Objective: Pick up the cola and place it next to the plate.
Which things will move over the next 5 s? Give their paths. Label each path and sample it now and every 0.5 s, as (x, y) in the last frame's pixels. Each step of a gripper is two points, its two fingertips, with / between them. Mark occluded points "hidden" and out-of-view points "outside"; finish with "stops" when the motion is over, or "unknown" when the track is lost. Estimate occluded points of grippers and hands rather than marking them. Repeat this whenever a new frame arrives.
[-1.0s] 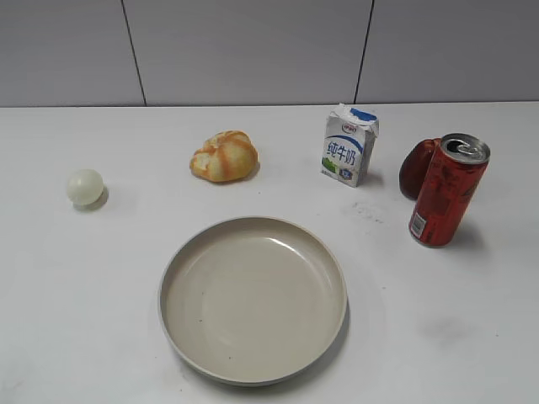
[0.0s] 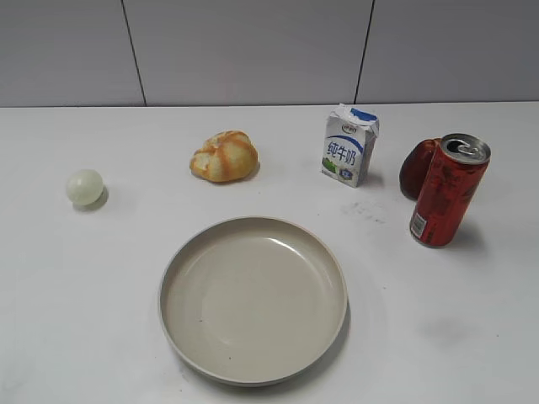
robot's right gripper: outside outside (497, 128)/outside (449, 136)/(503, 131) (438, 142)/(493, 135) (437, 149)/(492, 141) (430, 132)/(485, 126) (433, 135)/(487, 129) (435, 146)/(489, 139) (431, 164)/(483, 157) (434, 164)/(479, 157)

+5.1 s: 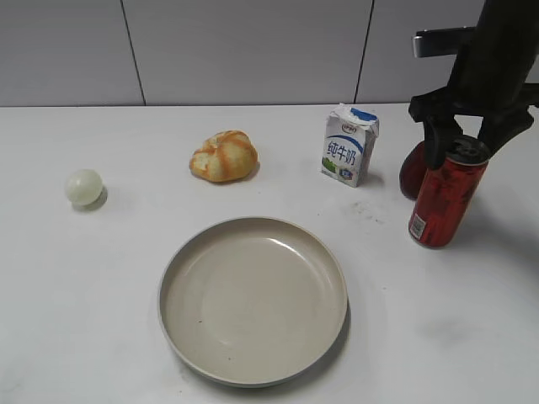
red cola can: (447, 192) (455, 160) (426, 232) (406, 251) (388, 247) (383, 248) (380, 250) stops
robot's right gripper: (434, 163)/(479, 157) (452, 120)/(503, 117) (409, 199)/(458, 180) (387, 225)/(432, 207) (368, 223)/(412, 207) (363, 224)/(408, 209) (359, 225)/(404, 211) (355, 224)/(404, 209) (367, 122)/(417, 101) (506, 60)/outside outside

